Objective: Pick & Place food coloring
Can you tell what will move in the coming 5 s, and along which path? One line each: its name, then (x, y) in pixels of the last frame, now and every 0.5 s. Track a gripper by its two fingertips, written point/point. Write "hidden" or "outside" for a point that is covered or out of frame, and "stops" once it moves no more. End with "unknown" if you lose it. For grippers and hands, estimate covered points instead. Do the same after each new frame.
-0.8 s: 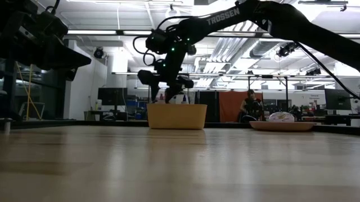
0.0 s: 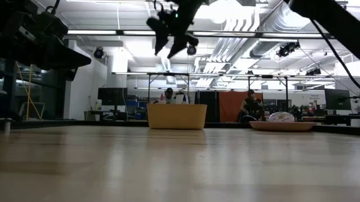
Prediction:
right gripper: (156, 55)/(168, 58) (164, 15)/(171, 24) outside outside outside (286, 1)/(285, 0) (284, 22)/(284, 20) (282, 37)/(282, 35) (284, 47)/(283, 45) (282, 50)/(282, 48) (282, 50)/(281, 49)

